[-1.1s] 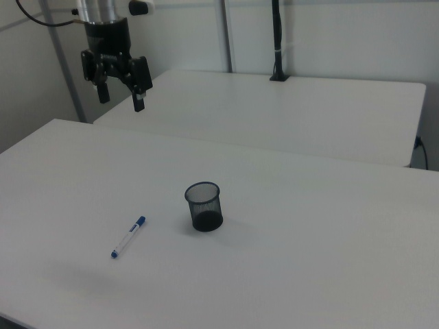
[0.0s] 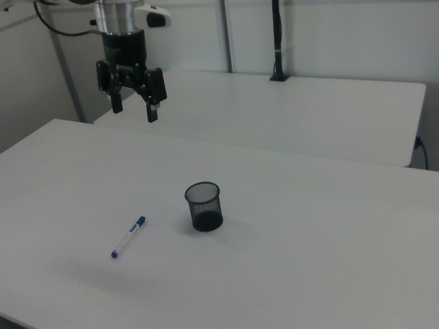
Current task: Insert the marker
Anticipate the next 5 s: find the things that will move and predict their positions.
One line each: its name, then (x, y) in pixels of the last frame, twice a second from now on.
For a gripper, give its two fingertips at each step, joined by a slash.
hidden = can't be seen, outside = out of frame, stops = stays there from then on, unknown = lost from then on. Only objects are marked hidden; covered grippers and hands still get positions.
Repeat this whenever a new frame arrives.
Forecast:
blue and white marker: (129, 236) (129, 236) (129, 236) (129, 236) (129, 236) (129, 236) (129, 236) (128, 235) (139, 222) (171, 192) (202, 161)
gripper: (152, 120)/(121, 112) (150, 115)/(118, 108) (154, 127)/(121, 121) (150, 157)/(120, 153) (138, 188)/(114, 185) (141, 210)/(119, 207) (137, 228)/(120, 227) (133, 228)/(128, 228) (139, 211)/(134, 211) (170, 156)/(165, 155) (212, 148)/(207, 146)

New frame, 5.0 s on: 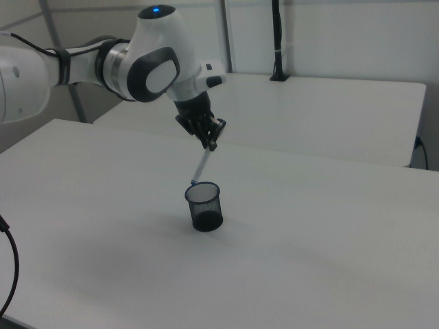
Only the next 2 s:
blue and white marker: (204, 160) (204, 174) (205, 189) (206, 198) (206, 199)
gripper: (213, 148)/(208, 147) (224, 160)/(220, 159) (220, 172)/(215, 170) (219, 176)/(199, 168) (188, 150)/(162, 138)

